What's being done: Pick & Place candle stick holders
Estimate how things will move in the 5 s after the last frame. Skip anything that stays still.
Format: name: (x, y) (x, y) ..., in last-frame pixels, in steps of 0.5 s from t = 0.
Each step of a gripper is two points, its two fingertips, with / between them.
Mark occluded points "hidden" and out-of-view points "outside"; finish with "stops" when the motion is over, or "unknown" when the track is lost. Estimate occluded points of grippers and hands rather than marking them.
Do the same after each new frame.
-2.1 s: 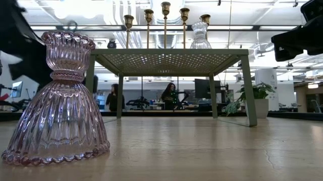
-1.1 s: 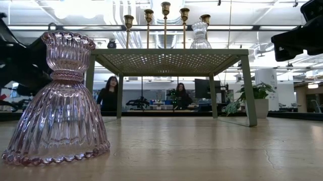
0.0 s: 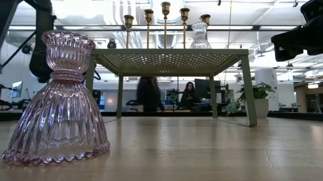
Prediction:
robot's left gripper: (71, 100)/(87, 102) (74, 100)/(78, 100) (88, 95)/(91, 95) (85, 83)/(85, 83) (97, 70)/(101, 70) (95, 79)/(107, 78) (96, 87)/(109, 87) (92, 97)/(105, 98) (90, 105)/(103, 106) (92, 110)/(105, 111) (95, 110)/(101, 111)

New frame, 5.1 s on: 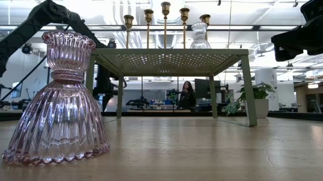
clear ribbed glass candle holder: (96, 110) (94, 106) (93, 100) hidden hidden (89, 34) (97, 25) (126, 27) (140, 34) (140, 38) (141, 40)
robot's left gripper: (95, 110)/(101, 111) (96, 108)/(101, 108) (90, 98)/(95, 98) (83, 81)/(89, 80) (91, 54)/(96, 50) (95, 35)/(100, 30) (109, 17)/(111, 10) (132, 17)/(136, 13) (144, 28)/(149, 26) (145, 38)/(150, 35) (142, 40)/(147, 37)

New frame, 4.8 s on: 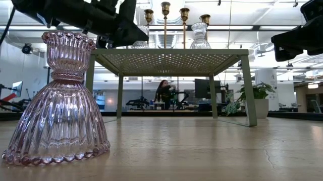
pink ribbed glass candle holder: (61, 101) (61, 101) (61, 101) (61, 101) (61, 101) (61, 101) (61, 101) (61, 101) (64, 100) (66, 100) (75, 96)
robot's left gripper: (142, 40)/(147, 37) (143, 41)/(148, 37) (144, 40)/(151, 35) (139, 41)/(150, 36) (123, 33)/(131, 24) (88, 5)/outside outside (36, 55)/outside (76, 73)/(64, 37) (96, 82)/(88, 51) (112, 87)/(112, 73)

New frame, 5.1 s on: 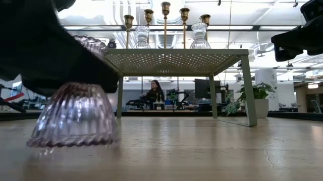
pink ribbed glass candle holder: (77, 96) (105, 51) (125, 34) (141, 34) (157, 35) (164, 35) stops
robot's left gripper: (115, 78)/(116, 68) (120, 50)/(122, 37) outside (171, 3)/outside (169, 31)/(176, 27) (169, 42)/(176, 39) (170, 41)/(177, 38) (169, 42)/(177, 38) (168, 41)/(178, 36) (166, 42)/(180, 35) (163, 37)/(179, 30)

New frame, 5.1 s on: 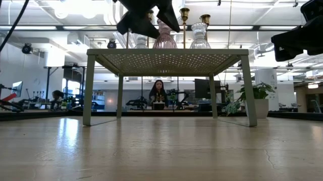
robot's left gripper: (162, 36)/(177, 27) (154, 18)/(168, 5) outside outside outside (78, 5)/outside (81, 32)/(66, 27) (82, 41)/(68, 35) stops
robot's right gripper: (273, 40)/(273, 40) (273, 40)/(273, 40) (273, 40)/(273, 40) (273, 40)/(273, 40) (273, 40)/(273, 40) (273, 40)/(273, 40) (273, 40)/(273, 40) (273, 40)/(273, 40) (273, 40)/(273, 40) (273, 40)/(273, 40) (270, 30)/(270, 30)

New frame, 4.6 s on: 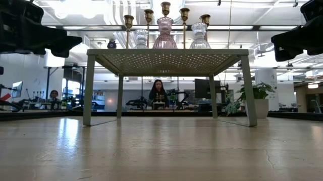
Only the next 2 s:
robot's right gripper: (273, 40)/(273, 40) (277, 23)/(277, 23) (270, 30)/(270, 30) (261, 44)/(261, 44) (260, 50)/(260, 51)

